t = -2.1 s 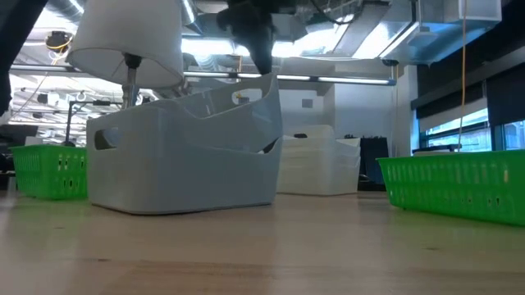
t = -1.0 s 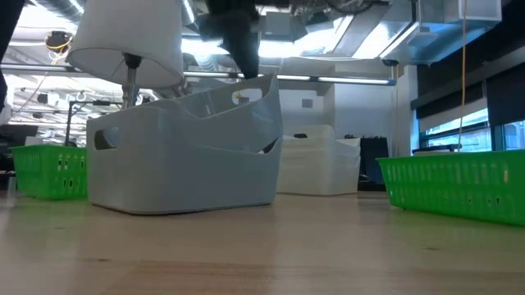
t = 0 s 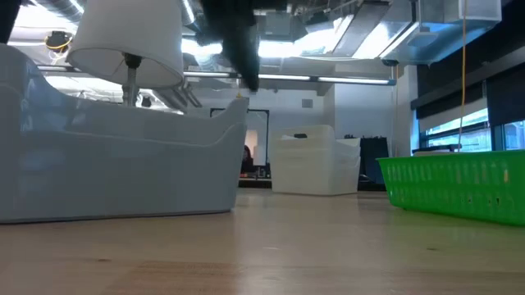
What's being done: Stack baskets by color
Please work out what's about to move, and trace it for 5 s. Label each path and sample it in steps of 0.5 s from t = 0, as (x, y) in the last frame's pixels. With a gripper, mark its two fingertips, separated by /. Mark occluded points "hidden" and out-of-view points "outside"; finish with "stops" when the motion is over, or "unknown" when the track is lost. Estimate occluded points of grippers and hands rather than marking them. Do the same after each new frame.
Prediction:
gray plastic basket: (430, 169) (430, 169) (430, 169) (430, 169) (430, 169) (430, 169) (428, 169) (433, 161) (358, 90) (294, 26) (215, 7)
robot's left gripper: (257, 90)/(256, 92) outside outside (207, 1)/outside (207, 1)/outside (207, 1)/outside (207, 1)/outside (205, 2)/(206, 2) (197, 9)/(197, 8) outside outside
robot's right gripper: outside outside (384, 31)/(388, 38) (407, 90)/(413, 93) (422, 137)/(429, 137) (414, 142)/(420, 142) (420, 164)/(426, 163) (421, 158)/(422, 158) (383, 85)/(383, 85) (354, 16)/(354, 16) outside

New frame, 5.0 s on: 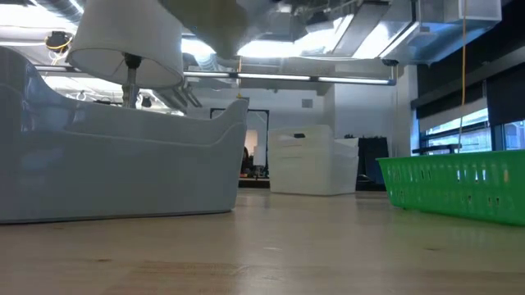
gray plastic basket: (107, 161) (107, 161) (154, 165) (200, 166) (206, 166) (203, 167) (198, 168) (190, 167) stops
gray plastic basket: (107, 142) (107, 142) (156, 146) (200, 149) (206, 151) (203, 152) (198, 152) (191, 152) stops
gray plastic basket: (215, 7) (144, 25) (158, 69) (202, 91) (206, 100) (203, 100) (199, 113) (192, 134) (190, 138) stops
robot's left gripper: outside outside outside outside outside outside outside outside outside (71, 32)/(72, 28) (13, 75)/(7, 70)
robot's right gripper: outside (230, 26)/(230, 26) (260, 99)/(260, 99) (288, 111)/(288, 110) (288, 112)/(285, 111) (283, 112)/(278, 112) (276, 108)/(273, 108) (270, 100)/(260, 98) (261, 6)/(254, 9) outside outside

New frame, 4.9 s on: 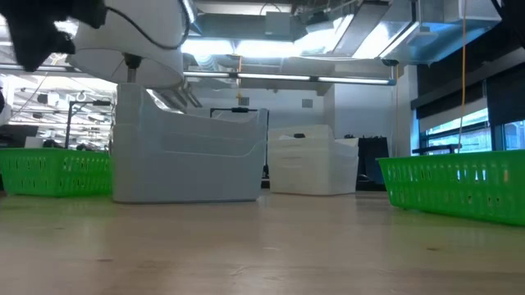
green perforated basket: (62, 172) (62, 172) (62, 172) (62, 172) (62, 172) (62, 172) (62, 172) (62, 172) (59, 172) (62, 151) (82, 98)
robot's left gripper: (26, 68)/(21, 63) (18, 80)/(11, 75) (41, 86)/(34, 83) (50, 86)/(42, 82) (56, 87)/(45, 80) (61, 87)/(51, 81) (50, 132)/(37, 129) (43, 142)/(30, 139) (35, 166)/(23, 165) (8, 180)/(6, 180) (60, 105)/(60, 105)

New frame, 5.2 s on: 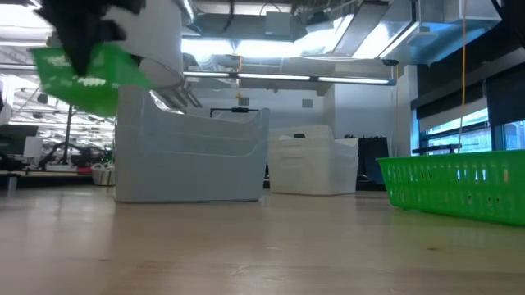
green perforated basket: (90, 77) (155, 87) (192, 116) hidden hidden hidden hidden hidden hidden hidden hidden
robot's left gripper: (80, 76)/(80, 76) (146, 89)/(146, 89) (175, 124)/(175, 124) (178, 150)/(178, 150) (182, 150)/(182, 150) (185, 151)/(185, 151) (185, 151)/(185, 151) (186, 151)/(186, 151) (187, 150)/(184, 151) (185, 150)/(184, 150) (190, 149)/(187, 150)

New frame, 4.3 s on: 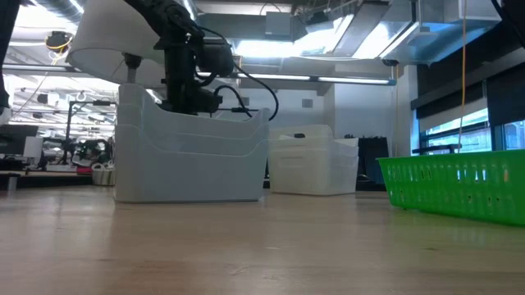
green perforated basket: (476, 186) (476, 186) (476, 186) (476, 186) (476, 186) (476, 186) (479, 186) (463, 185) (385, 144) (308, 103) (231, 62)
robot's left gripper: (185, 149)/(183, 150) (191, 150)/(188, 150) (190, 142)/(188, 143) (200, 69)/(198, 68) outside outside outside outside outside outside (165, 2)/outside
robot's right gripper: outside outside outside outside (386, 57)/(375, 67) (402, 137)/(390, 141) (410, 168)/(398, 170) (390, 199)/(389, 199) (336, 127)/(335, 127) (250, 55)/(250, 55) (237, 61)/(237, 61)

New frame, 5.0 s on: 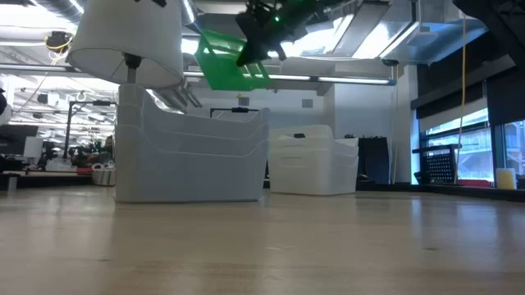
green perforated basket: (231, 62) (219, 85) (208, 108) (209, 120) (211, 125) (209, 116) (207, 111) (208, 132) hidden hidden hidden
robot's left gripper: (165, 2)/outside (156, 79)/(155, 79) (154, 88)/(153, 88) (154, 88)/(153, 88) (154, 88)/(153, 88) (154, 88)/(153, 88) (154, 88)/(153, 88) (154, 88)/(153, 88) (154, 88)/(153, 88) (153, 89)/(152, 89) (152, 76)/(151, 75)
robot's right gripper: (237, 61)/(237, 61) (239, 76)/(239, 76) (214, 101)/(214, 101) (215, 118)/(215, 118) (224, 133)/(224, 133) (226, 109)/(226, 109) (211, 114)/(211, 114) (218, 136)/(218, 136) (219, 138)/(220, 138) (217, 127)/(219, 128) (218, 28)/(218, 33)

